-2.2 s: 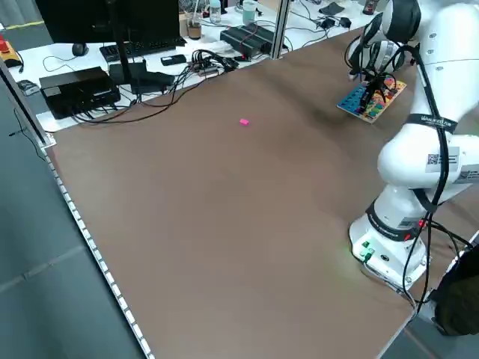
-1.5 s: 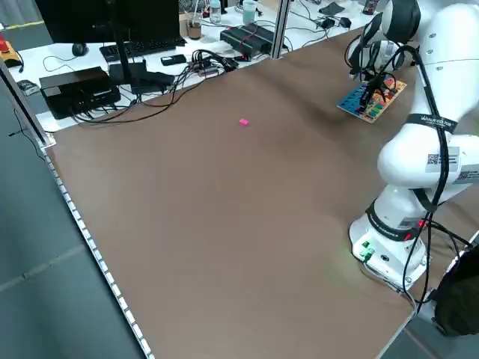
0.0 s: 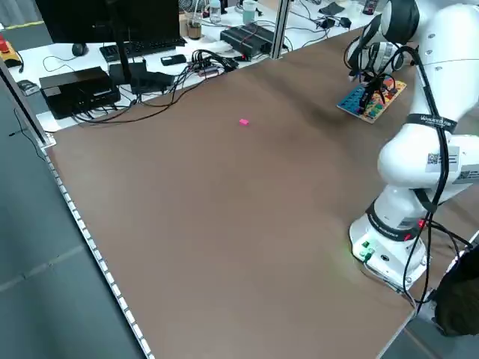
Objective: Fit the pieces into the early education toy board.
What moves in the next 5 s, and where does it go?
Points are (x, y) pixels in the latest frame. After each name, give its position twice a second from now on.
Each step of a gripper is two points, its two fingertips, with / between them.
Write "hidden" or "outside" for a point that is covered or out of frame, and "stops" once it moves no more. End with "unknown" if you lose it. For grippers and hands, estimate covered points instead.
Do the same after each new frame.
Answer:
black robot gripper: (360, 114)/(363, 111) (360, 114)/(363, 111) (360, 114)/(363, 111) (360, 114)/(363, 111) (360, 114)/(362, 111) (358, 114)/(361, 111) (358, 111)/(361, 108) (358, 108)/(361, 105) (353, 102)/(356, 99) (330, 85)/(334, 82) (307, 78)/(312, 73)

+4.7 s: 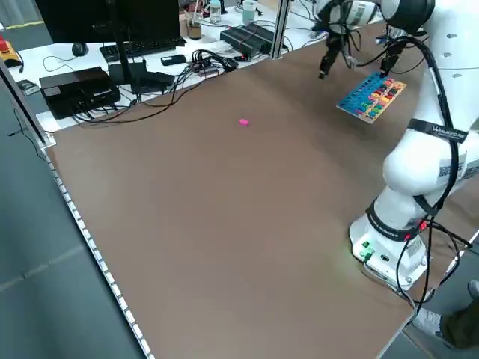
black robot gripper: (321, 79)/(326, 75) (297, 77)/(303, 72) (273, 76)/(280, 70) (268, 79)/(275, 71) (260, 82)/(268, 74) (249, 87)/(257, 79) (239, 92)/(247, 84) (237, 100)/(244, 90) (239, 109)/(245, 99) (242, 118)/(248, 107) (242, 122)/(248, 112)

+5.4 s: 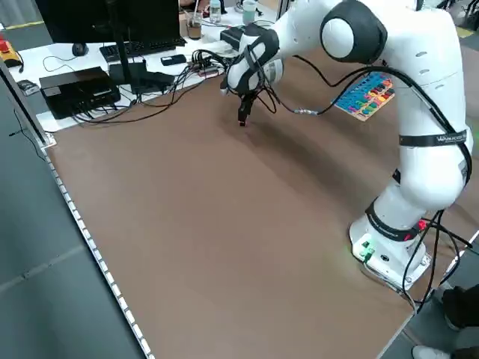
small pink piece: (244, 122) (244, 122) (244, 122) (244, 122) (244, 122) (244, 122) (254, 113) (272, 98) (289, 84) (313, 85) (338, 91)
black robot gripper: (242, 126)/(248, 116) (242, 125)/(247, 118) (242, 125)/(246, 119) (242, 125)/(245, 120) (241, 125)/(245, 120) (241, 125)/(245, 120) (252, 116)/(255, 111) (269, 101)/(273, 96) (287, 86)/(291, 82) (310, 87)/(314, 83) (335, 93)/(339, 88)

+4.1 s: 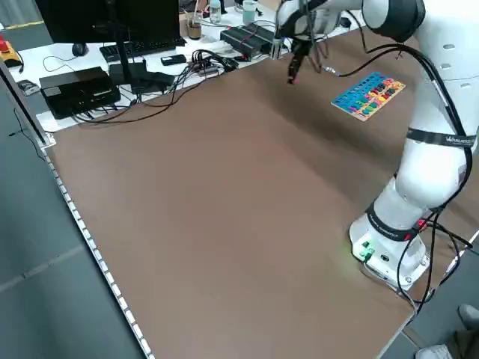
small pink piece: (293, 81) (318, 86) (343, 92) (367, 97) (367, 103) (366, 105) (364, 106) (362, 107) (363, 111) stops
black robot gripper: (290, 83)/(294, 79) (315, 89)/(319, 84) (340, 94)/(344, 90) (365, 99)/(369, 95) (366, 105)/(369, 100) (365, 107)/(368, 103) (362, 108)/(366, 104) (360, 109)/(364, 105) (361, 114)/(364, 109) stops

